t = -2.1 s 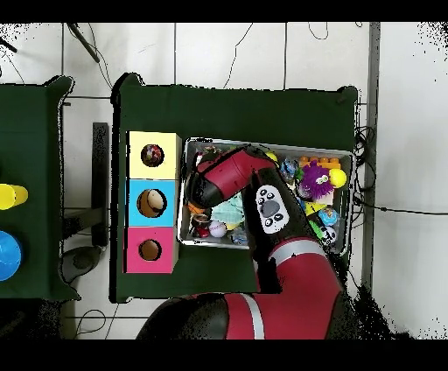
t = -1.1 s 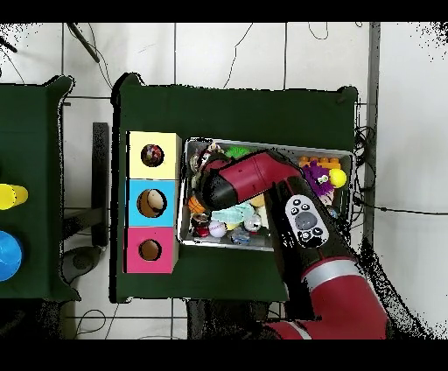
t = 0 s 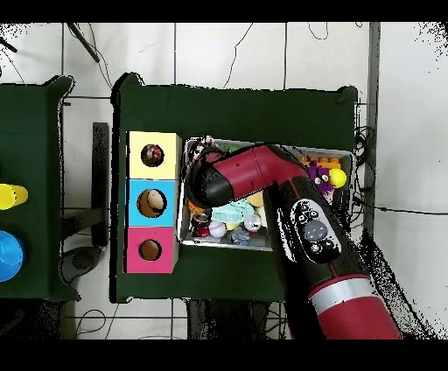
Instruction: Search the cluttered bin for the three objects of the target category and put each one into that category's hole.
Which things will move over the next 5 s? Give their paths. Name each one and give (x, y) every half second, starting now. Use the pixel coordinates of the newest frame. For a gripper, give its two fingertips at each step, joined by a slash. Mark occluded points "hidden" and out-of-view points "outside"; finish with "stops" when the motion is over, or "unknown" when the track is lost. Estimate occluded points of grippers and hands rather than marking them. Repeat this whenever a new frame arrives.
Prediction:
gripper: (214, 146)/(214, 146) (205, 158)/(205, 158) (191, 166)/(191, 166) (169, 172)/(169, 172) (148, 176)/(148, 176) (132, 179)/(132, 179) (132, 172)/(132, 172) (146, 165)/(146, 165) (156, 164)/(156, 164) (151, 159)/(151, 159) (141, 155)/(141, 155)

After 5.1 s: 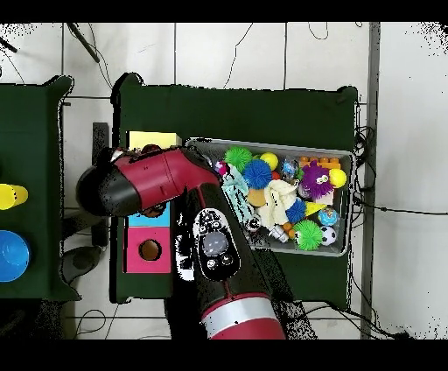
gripper: (141, 154)/(141, 154) (149, 146)/(149, 146) (164, 139)/(164, 139) (167, 142)/(167, 142) (163, 149)/(163, 149) (161, 148)/(161, 148) (152, 147)/(152, 147) (142, 142)/(142, 142) (149, 142)/(149, 142) (178, 141)/(178, 141) (183, 148)/(183, 148)

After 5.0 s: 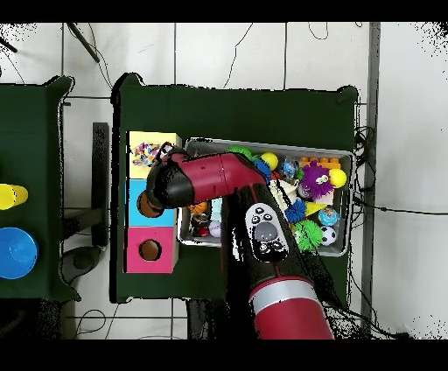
blue bowl: (13, 253) (13, 250) (12, 239) (12, 233) stops
yellow cup: (9, 196) (9, 196) (10, 195) (10, 195) (10, 195) (10, 195) (10, 195) (17, 194) (26, 191) (24, 185) (22, 180)
gripper: (183, 148)/(183, 148) (182, 151)/(182, 151) (177, 155)/(177, 155) (168, 154)/(168, 154) (154, 156)/(154, 156) (145, 154)/(145, 154) (147, 160)/(147, 160) (154, 163)/(154, 163) (157, 160)/(157, 160) (159, 152)/(159, 152) (158, 147)/(158, 147)

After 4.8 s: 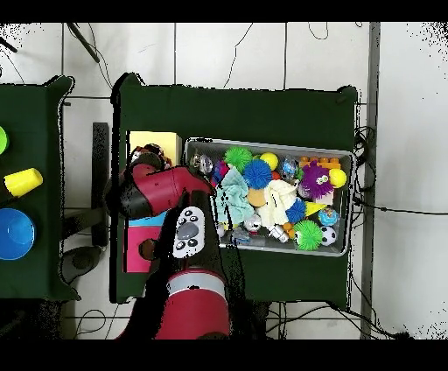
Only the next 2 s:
yellow cup: (23, 182) (21, 176) (18, 169) (17, 165) (17, 165)
gripper: (158, 147)/(158, 147) (163, 155)/(163, 155) (190, 165)/(190, 165) (204, 146)/(204, 146) (200, 135)/(200, 135)

